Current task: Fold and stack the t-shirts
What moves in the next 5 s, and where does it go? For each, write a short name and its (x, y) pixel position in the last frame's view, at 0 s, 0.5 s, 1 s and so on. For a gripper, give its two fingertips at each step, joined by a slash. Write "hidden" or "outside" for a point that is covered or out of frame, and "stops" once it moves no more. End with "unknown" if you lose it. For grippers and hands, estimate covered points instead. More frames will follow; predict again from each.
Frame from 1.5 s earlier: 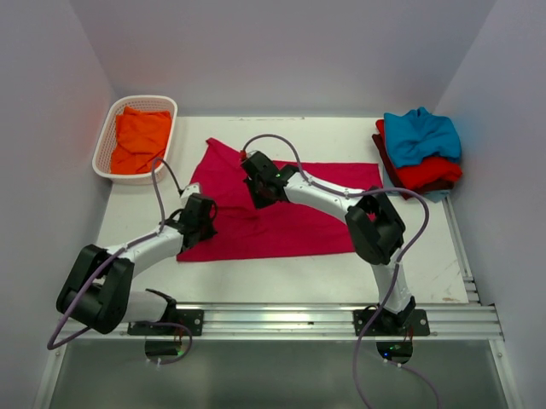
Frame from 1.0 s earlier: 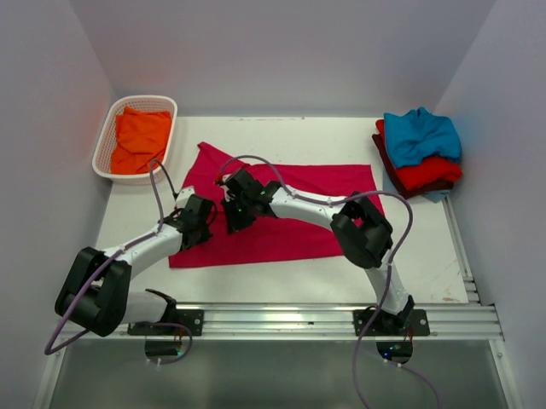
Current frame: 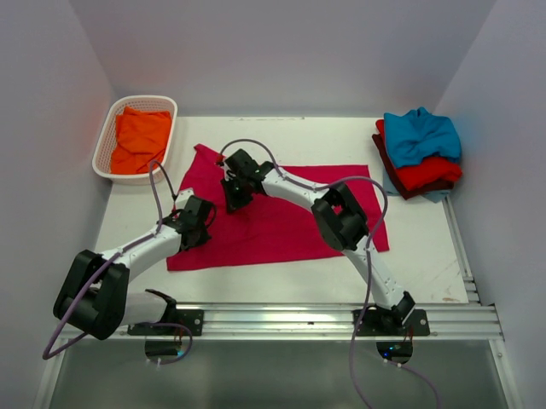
robot's left gripper: (199, 239)/(199, 239) (198, 239)/(198, 239) (200, 231)/(202, 230) (203, 153)/(219, 145) (185, 156)/(198, 148) (194, 152)/(202, 145) (196, 150)/(196, 150) (193, 147)/(193, 147) (192, 141)/(192, 141) stops
robot's right gripper: (229, 211)/(229, 211) (243, 200)/(243, 200) (264, 184)/(265, 183) (308, 187)/(324, 185) (315, 195)/(328, 193) (316, 195)/(327, 194) (322, 194)/(324, 194) (334, 185)/(345, 186) (352, 170)/(365, 173) (362, 167)/(374, 170) (364, 168)/(367, 169)

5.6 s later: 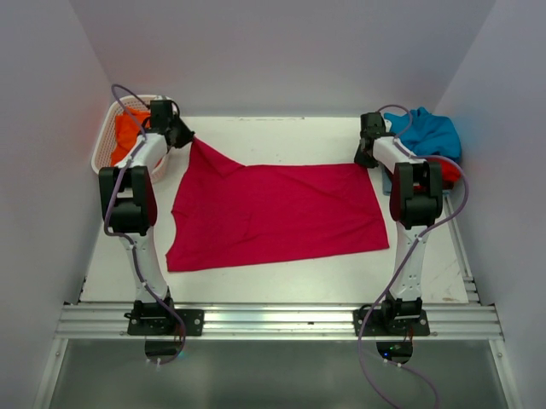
crimson t-shirt: (269, 211) (270, 212) (270, 212) (270, 212) (270, 212) (269, 211) (269, 209) (269, 207) (272, 213) (275, 220) (276, 225)
robot's left gripper: (192, 138)/(193, 137) (191, 139)/(193, 137) (194, 152)/(198, 149) (191, 149)/(195, 146) (194, 146)/(194, 146) (190, 143)/(190, 143) (185, 127)/(185, 127) (184, 132)/(184, 132) (181, 151)/(181, 151) (183, 187)/(183, 187) (177, 196)/(177, 196)
robot's right gripper: (362, 164)/(366, 166) (362, 164)/(366, 165) (362, 164)/(365, 165) (362, 164)/(365, 165) (364, 165)/(364, 165) (364, 164)/(364, 164) (364, 164)/(364, 164) (369, 154)/(369, 154) (373, 169)/(373, 169) (375, 191)/(375, 191) (378, 199)/(378, 199)

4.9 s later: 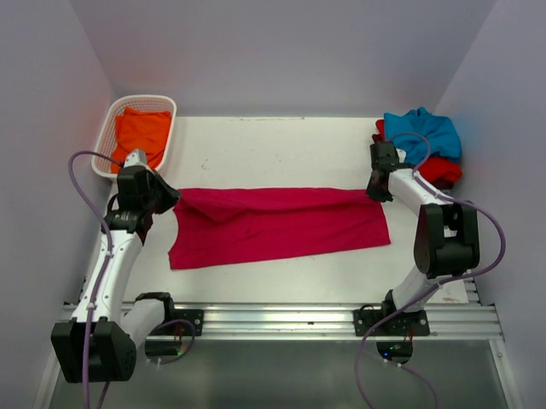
crimson t-shirt: (276, 225) (276, 227) (276, 227) (276, 227) (275, 225) (269, 218) (271, 215) (273, 212) (269, 217) (267, 226) (267, 229)
robot's left gripper: (178, 193)/(178, 193) (177, 205)/(177, 205) (168, 223)/(186, 211) (196, 225)/(196, 225) (198, 230)/(198, 230) (205, 194)/(205, 194) (232, 154)/(232, 154) (244, 142)/(244, 142) (252, 139)/(252, 139) (253, 138)/(260, 131) (230, 122)/(240, 119)
robot's right gripper: (377, 199)/(377, 199) (378, 204)/(378, 204) (364, 207)/(381, 211) (364, 194)/(364, 194) (359, 204)/(359, 204) (345, 216)/(345, 216) (334, 248)/(334, 248) (320, 266)/(320, 266) (301, 281)/(301, 281) (293, 298)/(297, 297) (288, 274)/(288, 274)

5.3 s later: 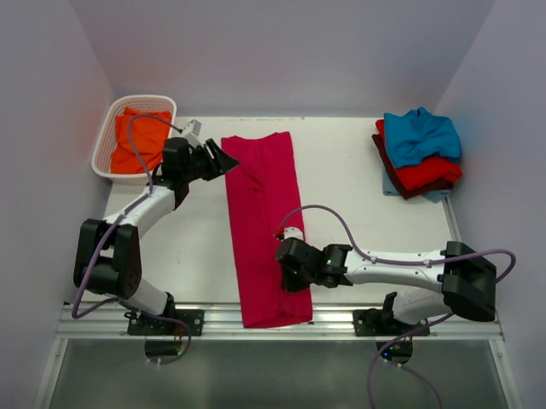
robot's left gripper: (228, 166)/(238, 162) (224, 167)/(234, 164) (224, 182)/(234, 178) (225, 188)/(235, 184) (228, 196)/(238, 192) (229, 198)/(238, 194) (235, 177)/(243, 172) (238, 162)/(245, 158) (245, 172)/(251, 168) (249, 174)/(254, 171) (248, 160)/(254, 157)
robot's right gripper: (282, 287)/(282, 287) (282, 305)/(282, 305) (268, 296)/(268, 296) (251, 196)/(262, 192) (249, 160)/(255, 159) (258, 173)/(262, 172) (259, 174)/(262, 173) (263, 173)/(263, 173) stops

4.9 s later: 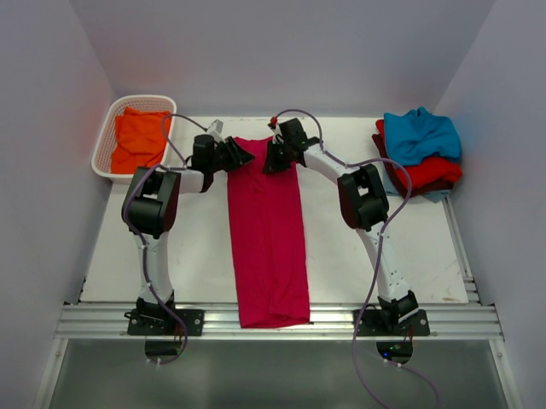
robot's left gripper: (248, 160)/(254, 157) (247, 167)/(252, 164) (253, 171)/(258, 168) (250, 171)/(254, 168) (250, 171)/(255, 168) (254, 170)/(254, 170) (258, 164)/(258, 164) (251, 165)/(263, 160) (252, 172)/(263, 167) stops

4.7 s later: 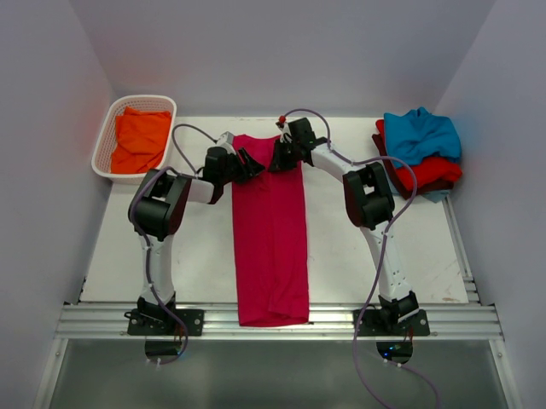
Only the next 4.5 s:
robot's left gripper: (254, 171)/(264, 167) (256, 168)/(265, 165) (256, 174)/(263, 172) (254, 175)/(260, 172) (254, 169)/(260, 166) (257, 169)/(260, 168) (257, 169)/(257, 169) (249, 155)/(252, 154) (243, 155)/(251, 152) (260, 147)/(262, 146)
robot's right gripper: (270, 171)/(271, 171) (271, 171)/(271, 171) (271, 171)/(272, 171) (271, 171)/(272, 171) (271, 171)/(272, 171) (272, 170)/(272, 170) (272, 170)/(272, 170) (272, 170)/(272, 170) (265, 170)/(276, 170) (275, 156)/(275, 156)

